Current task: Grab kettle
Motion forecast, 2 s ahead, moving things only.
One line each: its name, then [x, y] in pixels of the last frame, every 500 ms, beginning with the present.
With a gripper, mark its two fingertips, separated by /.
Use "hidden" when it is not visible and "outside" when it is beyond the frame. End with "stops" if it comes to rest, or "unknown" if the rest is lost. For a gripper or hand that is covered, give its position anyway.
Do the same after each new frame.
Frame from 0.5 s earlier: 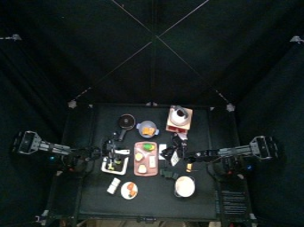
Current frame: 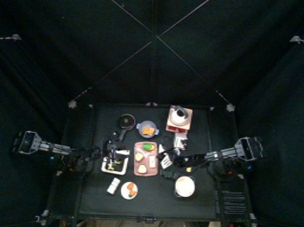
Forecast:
robot's right gripper: [155, 157]/[160, 153] [173, 149]/[180, 146] [180, 131]/[188, 128] [183, 112]/[189, 110] [179, 115]/[188, 111]

